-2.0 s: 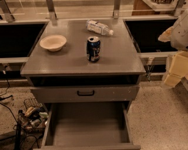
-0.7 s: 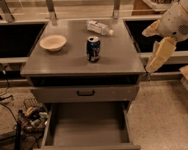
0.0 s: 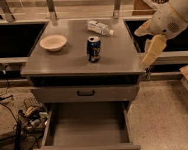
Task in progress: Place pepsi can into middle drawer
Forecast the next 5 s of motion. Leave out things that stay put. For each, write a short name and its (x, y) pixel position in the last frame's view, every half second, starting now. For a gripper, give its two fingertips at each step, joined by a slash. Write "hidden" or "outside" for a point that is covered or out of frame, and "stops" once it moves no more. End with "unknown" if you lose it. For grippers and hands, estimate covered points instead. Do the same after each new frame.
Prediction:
robot gripper with yellow fingers: (135, 33)/(141, 67) (127, 28)/(133, 59) (120, 24)/(125, 54) (120, 29)/(126, 55) (119, 34)/(127, 56) (116, 32)/(122, 54) (110, 30)/(115, 51) (107, 30)/(112, 50) (106, 33)/(111, 52) (104, 36)/(109, 55) (104, 37)/(108, 55)

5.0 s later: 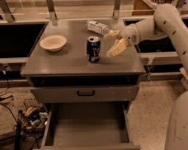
blue pepsi can: (93, 49) (93, 49) (93, 49) (93, 49) (93, 49) (93, 50) (93, 50) (93, 50) (92, 49) (100, 40) (100, 38)
robot gripper with yellow fingers: (104, 37)/(108, 55) (97, 35)/(101, 53) (93, 35)/(97, 53) (89, 35)/(94, 53) (88, 36)/(93, 53) (87, 37)/(91, 52) (85, 41)/(87, 49) (85, 40)/(86, 48) (84, 40)/(86, 46) (90, 29)/(92, 36) (90, 27)/(93, 35)

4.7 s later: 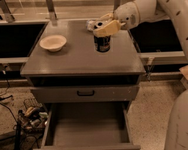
blue pepsi can: (102, 37) (100, 39) (97, 42) (102, 52) (103, 57) (106, 67) (108, 80) (107, 90) (107, 95) (107, 103) (106, 103)
robot gripper with yellow fingers: (92, 26)/(95, 33) (90, 28)/(92, 35) (87, 31)/(90, 38) (91, 41)/(94, 49) (92, 46)/(95, 54) (96, 56)/(100, 66) (98, 69)/(101, 79) (97, 79)/(101, 89) (97, 84)/(100, 94) (98, 91)/(101, 101) (98, 92)/(100, 102)

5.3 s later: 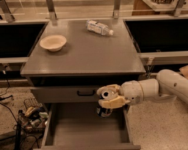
blue pepsi can: (106, 103) (105, 105) (103, 106) (103, 107) (102, 111) (101, 114) (100, 113) (99, 113) (98, 114) (98, 115) (100, 118)
robot gripper with yellow fingers: (98, 93)/(100, 102) (98, 93)/(99, 103) (97, 94)/(97, 104) (97, 96)/(97, 105) (96, 100)/(96, 109) (96, 103)/(95, 112) (95, 102)/(93, 111) (95, 102)/(92, 111) (94, 103)/(91, 111) (95, 105)/(92, 113) (97, 107)/(93, 115)

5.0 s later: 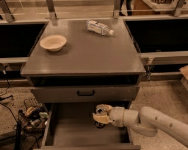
blue pepsi can: (100, 118) (102, 120) (102, 120) (100, 123) (99, 124) (97, 122) (95, 122) stops
robot gripper with yellow fingers: (97, 107)/(93, 115) (99, 109)/(95, 117) (99, 109)/(95, 117) (98, 112)/(93, 119) (97, 113)/(93, 120) (96, 112)/(91, 118) (96, 111)/(89, 117) (96, 111)/(90, 116) stops

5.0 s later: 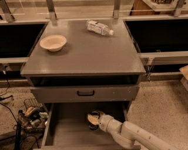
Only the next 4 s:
blue pepsi can: (94, 121) (93, 122) (93, 124) (93, 125) (93, 126) (92, 126) (92, 126) (91, 128) (89, 130)
robot gripper with yellow fingers: (95, 111)/(89, 115) (94, 113)/(87, 117) (94, 114)/(87, 119) (94, 115)/(87, 119) (94, 116)/(87, 120) (94, 117)/(87, 120) (94, 117)/(87, 120) (95, 117)/(85, 123) (101, 117)/(80, 128)

